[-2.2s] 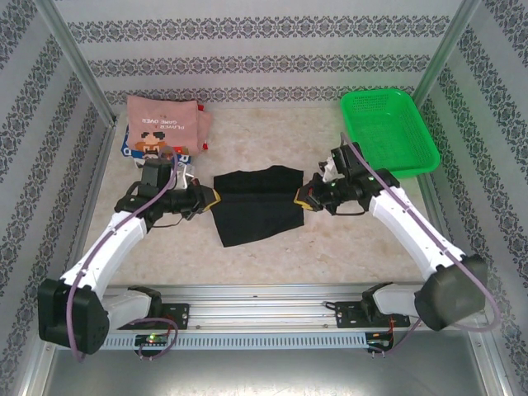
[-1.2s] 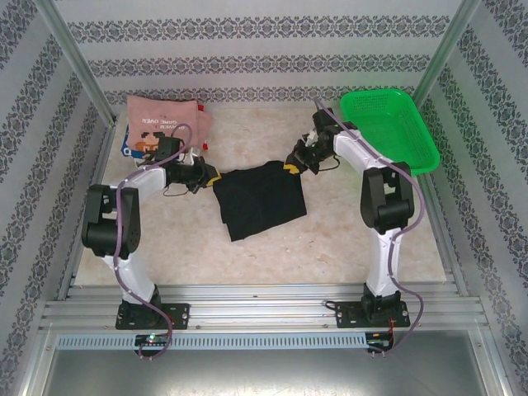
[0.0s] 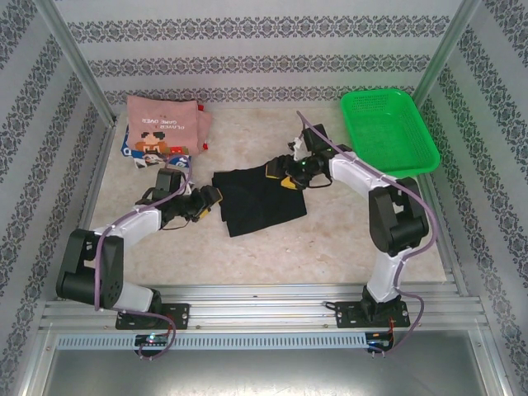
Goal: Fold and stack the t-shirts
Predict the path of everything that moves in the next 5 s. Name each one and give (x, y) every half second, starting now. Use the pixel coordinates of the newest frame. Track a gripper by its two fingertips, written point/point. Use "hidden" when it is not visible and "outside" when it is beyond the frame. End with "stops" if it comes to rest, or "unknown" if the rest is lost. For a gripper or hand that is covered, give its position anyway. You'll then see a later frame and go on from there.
black t-shirt: (261, 197) (261, 197) (261, 197) (263, 196) (273, 200) (273, 200) (273, 200) (273, 200) (273, 200) (283, 196) (285, 181)
robot's left gripper: (210, 208)/(221, 198) (218, 171)/(226, 165) (251, 186)/(255, 183) (239, 177)/(242, 175) (238, 161)/(243, 158) (242, 188)/(248, 185) (227, 208)/(237, 203) (222, 217)/(238, 210) (228, 214)/(245, 206) (238, 208)/(244, 207) (259, 183)/(260, 183)
robot's right gripper: (267, 175)/(282, 184) (275, 169)/(287, 178) (280, 191)/(285, 194) (292, 205)/(296, 208) (296, 199)/(305, 205) (284, 171)/(287, 173) (297, 167)/(300, 171) (303, 137)/(311, 147) (315, 156)/(325, 166) (315, 168)/(324, 178) (316, 171)/(326, 181)

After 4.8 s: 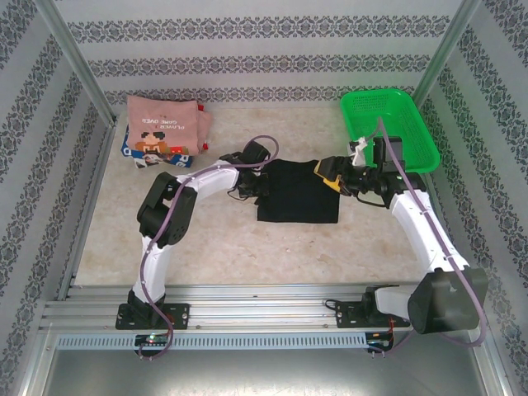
black t-shirt: (298, 191) (266, 167) (249, 147) (230, 130) (200, 119) (182, 116) (171, 117) (171, 121) stops
robot's left gripper: (262, 192)/(263, 192) (245, 150)/(246, 150) (227, 115)/(227, 115) (212, 107)/(212, 108) (185, 96)/(186, 96) (160, 96)/(160, 96) (133, 99)/(134, 99) (128, 117)/(152, 114) (94, 102)/(122, 91) (130, 208)/(156, 197) (158, 193)/(185, 192)
robot's right gripper: (315, 171)/(324, 180) (315, 166)/(328, 180) (321, 167)/(333, 176) (321, 169)/(334, 179) (320, 169)/(333, 179) (319, 168)/(332, 180) (315, 167)/(328, 180) (313, 162)/(328, 176) (330, 169)/(352, 179) (357, 207)/(385, 215) (352, 190)/(379, 195)

